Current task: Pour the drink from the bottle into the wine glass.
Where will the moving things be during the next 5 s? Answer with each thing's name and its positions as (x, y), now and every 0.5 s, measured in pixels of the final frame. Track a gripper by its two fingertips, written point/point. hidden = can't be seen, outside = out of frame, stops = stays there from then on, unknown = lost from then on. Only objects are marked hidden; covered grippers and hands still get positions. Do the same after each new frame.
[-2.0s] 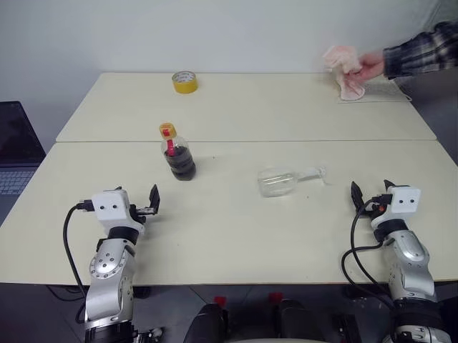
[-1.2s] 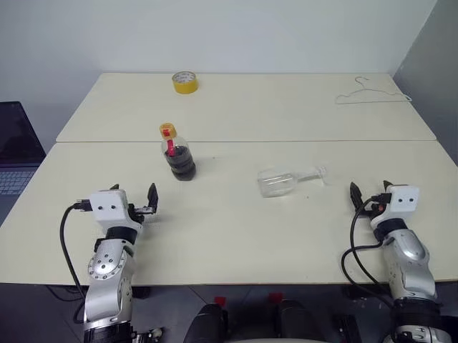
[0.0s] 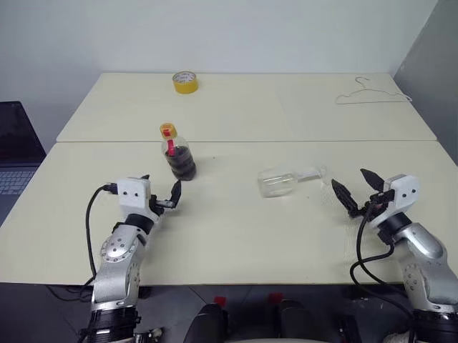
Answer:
dark drink bottle: (178, 155) (178, 152) (179, 153) (180, 153) (180, 154) (180, 154) (184, 157) (216, 164) (227, 164) stops
yellow bottle cap: (167, 131) (168, 126) (169, 128) (170, 129) (169, 129) (169, 130) (172, 132) (215, 137) (227, 137) stops
left gripper: (149, 174)/(180, 179) (155, 168)/(185, 173) (161, 162)/(190, 166) (166, 155)/(195, 159) (168, 154)/(194, 158) (169, 154)/(193, 158) (174, 155)/(197, 160) (207, 160)/(228, 170) (218, 159)/(238, 169) stops
right gripper: (331, 179)/(360, 169) (306, 204)/(326, 182) (298, 198)/(318, 174) (290, 192)/(309, 166) (287, 189)/(306, 162) (284, 187)/(303, 159) (281, 182)/(300, 154) (248, 144)/(270, 116) (212, 145)/(233, 122) (209, 139)/(227, 124) (213, 136)/(222, 126)

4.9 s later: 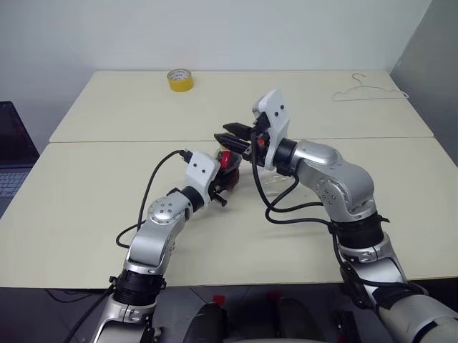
dark drink bottle: (228, 164) (226, 164) (223, 167) (215, 166) (208, 165) (207, 166) (207, 165) (208, 167) (205, 171) (205, 171) (202, 166)
yellow bottle cap: (228, 139) (226, 139) (221, 143) (214, 142) (206, 142) (205, 142) (206, 142) (207, 144) (203, 149) (203, 149) (199, 143)
left gripper: (218, 159)/(238, 170) (217, 159)/(237, 171) (214, 161)/(234, 174) (206, 161)/(227, 172) (198, 161)/(219, 169) (196, 162)/(218, 169) (196, 162)/(218, 169) (197, 163)/(218, 171) (194, 167)/(216, 175) (194, 167)/(216, 175) (191, 162)/(213, 169)
right gripper: (214, 135)/(223, 126) (211, 139)/(218, 127) (208, 146)/(210, 133) (204, 144)/(217, 128) (201, 141)/(223, 122) (192, 145)/(219, 126) (194, 145)/(214, 130) (199, 147)/(208, 136) (200, 154)/(204, 137) (209, 161)/(219, 132) (210, 151)/(235, 128)

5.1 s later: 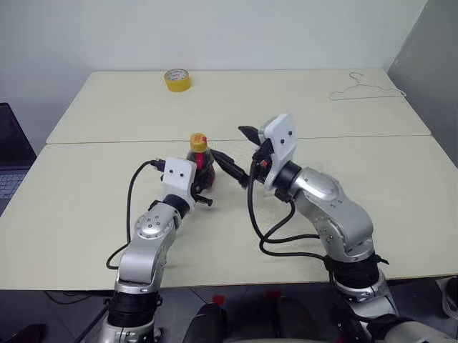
right gripper: (210, 149)/(238, 127) (196, 155)/(220, 130) (190, 151)/(214, 124) (190, 147)/(215, 125) (193, 143)/(219, 121) (203, 143)/(228, 123) (227, 144)/(251, 125) (190, 144)/(215, 120) (189, 144)/(214, 121) (194, 143)/(219, 122) (225, 141)/(250, 122)

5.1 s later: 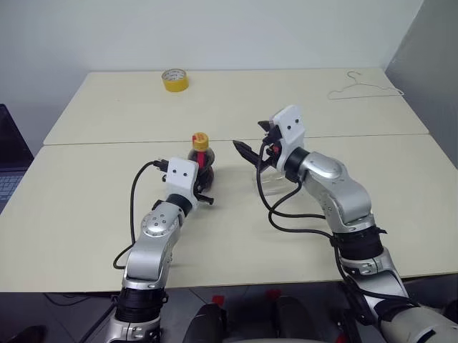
right gripper: (233, 140)/(258, 122) (200, 146)/(224, 122) (192, 146)/(217, 122) (188, 144)/(213, 120) (192, 142)/(218, 120) (209, 142)/(235, 122) (226, 143)/(251, 124) (201, 144)/(227, 124) (186, 144)/(211, 124) (186, 139)/(205, 124) (185, 135)/(200, 125)

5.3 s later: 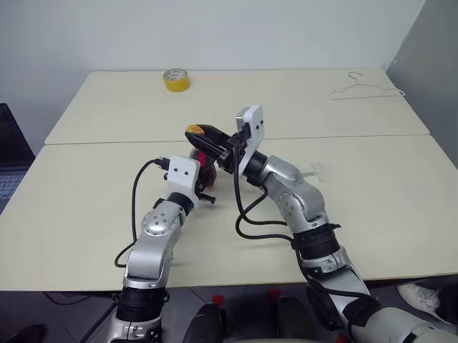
dark drink bottle: (203, 163) (204, 164) (202, 163) (202, 163) (198, 162) (192, 159) (181, 148) (172, 142) stops
yellow bottle cap: (195, 133) (271, 124) (339, 183) (359, 205) (357, 209) (359, 212) (361, 213) hidden hidden hidden hidden
left gripper: (192, 159)/(214, 166) (192, 161)/(215, 169) (191, 160)/(213, 167) (190, 160)/(213, 166) (186, 160)/(209, 165) (180, 156)/(202, 161) (169, 146)/(191, 150) (158, 141)/(182, 144) (153, 140)/(184, 142) (150, 150)/(184, 153) (162, 163)/(192, 173)
right gripper: (185, 133)/(197, 125) (261, 125)/(274, 115) (330, 181)/(344, 176) (345, 203)/(365, 199) (335, 206)/(364, 196) (294, 187)/(316, 160) (255, 181)/(273, 150) (238, 178)/(257, 149) (235, 177)/(253, 148) (237, 181)/(255, 151) (281, 186)/(304, 161)

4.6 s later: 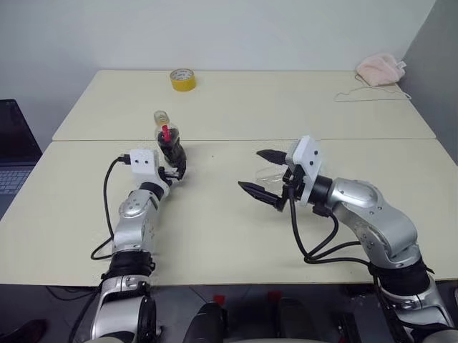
clear wine glass: (289, 179) (291, 180) (288, 179) (288, 179) (286, 179) (288, 165) (267, 141) (258, 153) (245, 168) (242, 168) (242, 171)
left gripper: (150, 153)/(184, 156) (165, 165)/(194, 177) (209, 167)/(230, 189) (218, 170)/(238, 194) (218, 171)/(239, 194) (218, 170)/(239, 191) (202, 173)/(223, 194) (186, 176)/(206, 199) (169, 174)/(190, 201) (164, 162)/(185, 195) (166, 161)/(186, 195)
right gripper: (238, 182)/(256, 152) (291, 187)/(316, 163) (300, 192)/(320, 166) (305, 180)/(323, 154) (301, 177)/(311, 154) (302, 164)/(305, 155) (270, 159)/(281, 154) (249, 172)/(261, 169) (236, 185)/(248, 182) (234, 186)/(246, 182) (235, 189)/(246, 184)

